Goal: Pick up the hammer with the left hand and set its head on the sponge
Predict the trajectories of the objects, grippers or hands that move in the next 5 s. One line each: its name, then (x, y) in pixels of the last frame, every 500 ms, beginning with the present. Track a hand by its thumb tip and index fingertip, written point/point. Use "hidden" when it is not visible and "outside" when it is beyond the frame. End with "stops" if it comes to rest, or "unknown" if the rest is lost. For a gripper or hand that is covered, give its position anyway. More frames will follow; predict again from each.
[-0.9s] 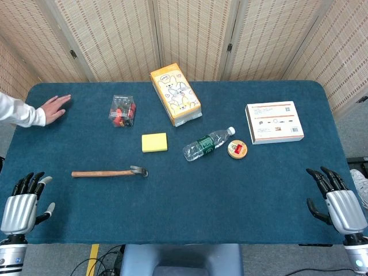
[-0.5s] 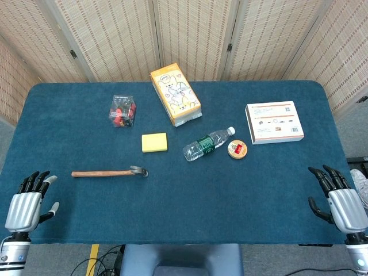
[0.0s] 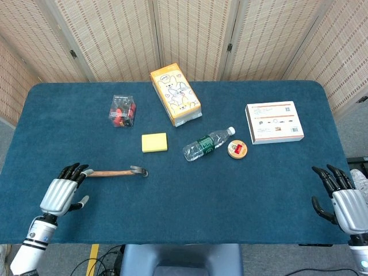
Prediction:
wooden-handled hammer: (110, 172) (110, 172) (110, 172) (110, 172) (110, 174) (107, 172) (106, 168) (108, 158) (113, 145) (114, 142) (113, 146)
left robot hand: (87, 197)/(92, 171) (112, 192)/(118, 168) (118, 186)/(123, 165) (120, 183)/(124, 167) (118, 180)/(122, 168) (117, 176)/(120, 166) (117, 171)/(119, 162) (120, 161)/(123, 153) (124, 147)/(128, 140) (127, 145)/(130, 138) (124, 149)/(128, 141)

